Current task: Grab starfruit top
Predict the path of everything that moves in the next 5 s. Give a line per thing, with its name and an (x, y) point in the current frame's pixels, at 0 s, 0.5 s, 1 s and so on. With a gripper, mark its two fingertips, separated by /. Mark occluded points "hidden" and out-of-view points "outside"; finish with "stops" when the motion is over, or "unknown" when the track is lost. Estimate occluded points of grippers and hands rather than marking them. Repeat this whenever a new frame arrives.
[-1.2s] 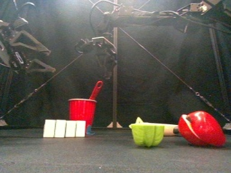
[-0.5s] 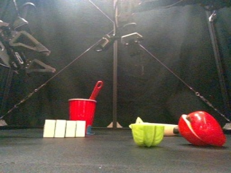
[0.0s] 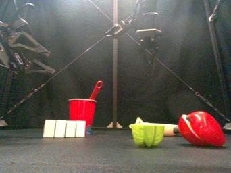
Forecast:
pale green starfruit top: (139, 127) (139, 127) (139, 127) (139, 127) (138, 127) (137, 128) (134, 128) (131, 128) stops
right gripper: (152, 74)/(151, 74) (147, 77)/(144, 75) (152, 90)/(153, 87) (149, 103)/(152, 102) (143, 117)/(146, 116) (138, 126)/(142, 126) (135, 129)/(140, 128) (133, 132)/(138, 131) (132, 136)/(137, 134) (128, 136)/(134, 133) (127, 137)/(132, 134)

